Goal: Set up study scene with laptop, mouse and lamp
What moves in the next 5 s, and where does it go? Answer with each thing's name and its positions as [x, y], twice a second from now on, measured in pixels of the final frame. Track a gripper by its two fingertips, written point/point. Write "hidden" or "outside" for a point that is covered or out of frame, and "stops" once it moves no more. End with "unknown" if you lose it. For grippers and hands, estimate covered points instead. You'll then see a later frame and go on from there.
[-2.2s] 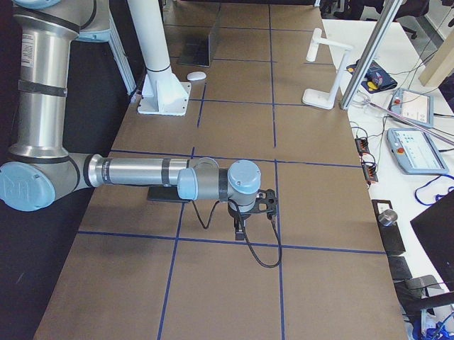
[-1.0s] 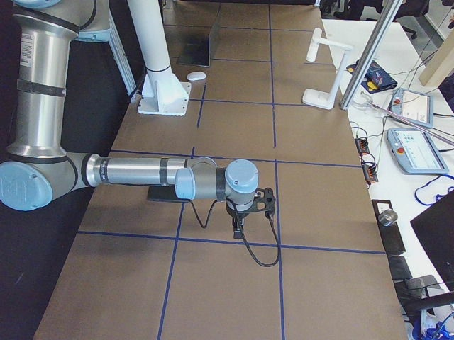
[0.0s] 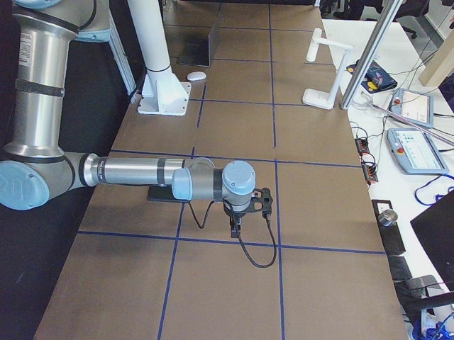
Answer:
grey laptop: [200, 45] [200, 45] [200, 45] [200, 45] [200, 45] [200, 45] [201, 45] [202, 44] [206, 44] [220, 46] [234, 49]
robot's left gripper: outside outside/[237, 1] [231, 2]/[233, 6] [219, 6]/[225, 12] [211, 13]/[221, 19] [208, 18]/[219, 23] [207, 23]/[217, 27] [210, 26]/[212, 27] [216, 24]/[216, 24] [227, 21]/[227, 22] [245, 27]/[246, 27]
robot's right gripper: [234, 207]/[235, 232] [234, 206]/[235, 231] [234, 206]/[234, 231] [233, 205]/[234, 230] [234, 203]/[237, 227] [233, 202]/[236, 226] [233, 202]/[236, 226] [233, 201]/[237, 225] stops

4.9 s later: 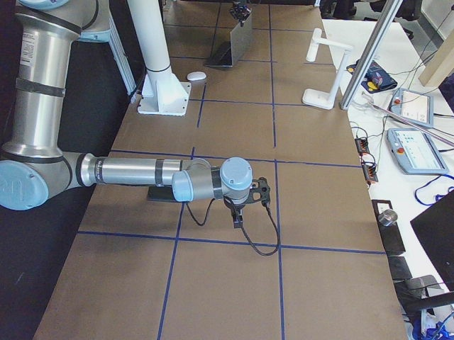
grey laptop: [231, 47] [245, 61] [250, 77] [255, 90] [260, 94] [265, 98] stops
robot's left gripper: [242, 26]/[243, 26] [258, 36]/[259, 36] [268, 50]/[269, 50] [276, 69]/[277, 69] [280, 76]/[281, 76] [281, 77]/[282, 77] [280, 76]/[291, 75] [279, 71]/[291, 70] [268, 62]/[280, 61] [257, 52]/[267, 53] [249, 45]/[258, 47]
robot's right gripper: [234, 198]/[237, 221] [234, 198]/[237, 222] [234, 198]/[237, 222] [234, 198]/[237, 221] [234, 198]/[237, 221] [234, 198]/[237, 221] [237, 189]/[239, 211] [238, 172]/[236, 192] [223, 176]/[218, 194] [202, 186]/[196, 204] [191, 188]/[184, 205]

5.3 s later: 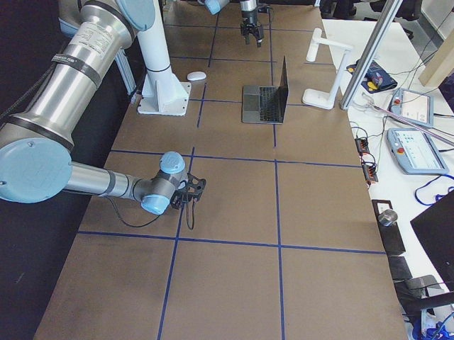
black mouse pad: [169, 190] [168, 189] [167, 188] hidden hidden hidden hidden hidden [264, 134] stops
robot's left gripper: [247, 44]/[258, 46] [247, 44]/[257, 47] [245, 43]/[256, 46] [235, 42]/[244, 46] [229, 43]/[237, 48] [219, 46]/[225, 52] [214, 48]/[219, 56] [205, 52]/[210, 61] [197, 59]/[200, 69] [194, 64]/[196, 74] [194, 66]/[197, 76]
robot's right gripper: [188, 190]/[181, 206] [186, 193]/[182, 203] [187, 187]/[187, 187] [206, 168]/[206, 168] [243, 153]/[243, 153] [274, 142]/[274, 142] [281, 138]/[281, 139] [286, 131]/[280, 144] [291, 131]/[284, 147] stops

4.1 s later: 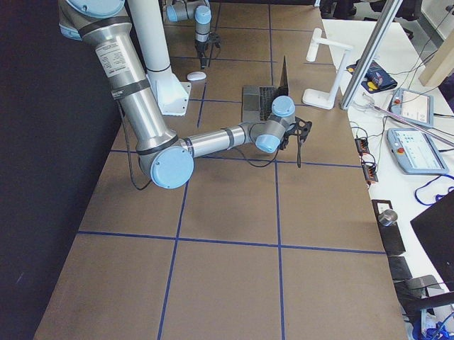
white computer mouse: [196, 76] [196, 76] [196, 76] [197, 76] [198, 76] [198, 76] [205, 79] [217, 85] [229, 91] [243, 103] [256, 115]
robot's left gripper: [196, 60]/[200, 70] [194, 65]/[196, 75] [194, 67]/[197, 76] [195, 70]/[197, 79] [195, 71]/[197, 80] [196, 73]/[198, 79] [203, 74]/[204, 80] [214, 77]/[213, 82] [230, 88]/[228, 94] [250, 105]/[248, 111] [263, 116]/[263, 122]
robot's right gripper: [291, 131]/[283, 148] [290, 131]/[283, 148] [290, 131]/[282, 147] [289, 129]/[282, 146] [289, 129]/[282, 145] [289, 127]/[282, 144] [291, 124]/[284, 141] [294, 126]/[287, 143] [296, 132]/[288, 149] [293, 140]/[286, 158] [292, 142]/[285, 160]

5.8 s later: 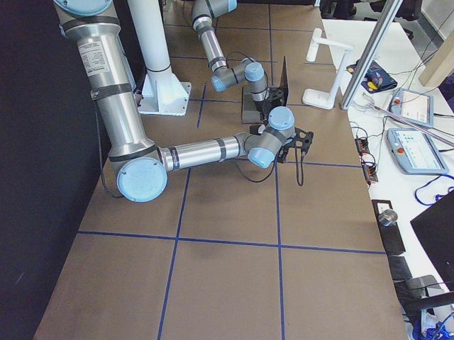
robot's left gripper: [269, 123]/[270, 130] [266, 125]/[266, 132] [265, 123]/[265, 133] [266, 123]/[266, 132] [265, 116]/[266, 124] [266, 97]/[267, 101] [264, 78]/[264, 81] [269, 57]/[269, 60] [269, 33]/[268, 36] [267, 13]/[264, 18] outside/[254, 1]
robot's right gripper: [291, 141]/[284, 159] [291, 141]/[284, 159] [291, 141]/[284, 159] [293, 141]/[286, 160] [292, 145]/[285, 164] [287, 147]/[280, 167] [268, 154]/[264, 174] [254, 161]/[251, 181] [254, 185]/[255, 207] [244, 201]/[247, 224] [241, 201]/[244, 224]

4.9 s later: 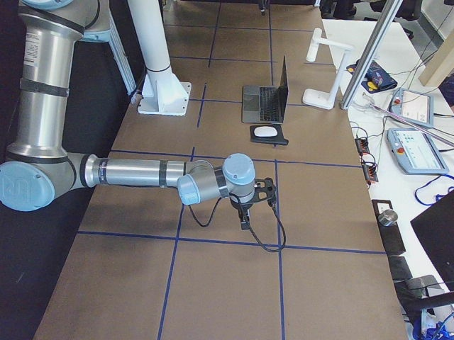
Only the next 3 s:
robot's left gripper: outside/[256, 3] outside outside outside outside outside outside
robot's right gripper: [241, 201]/[244, 224] [238, 201]/[240, 224] [233, 202]/[236, 224] [228, 211]/[232, 235] [228, 211]/[231, 236] [229, 212]/[233, 235] [229, 205]/[233, 228]

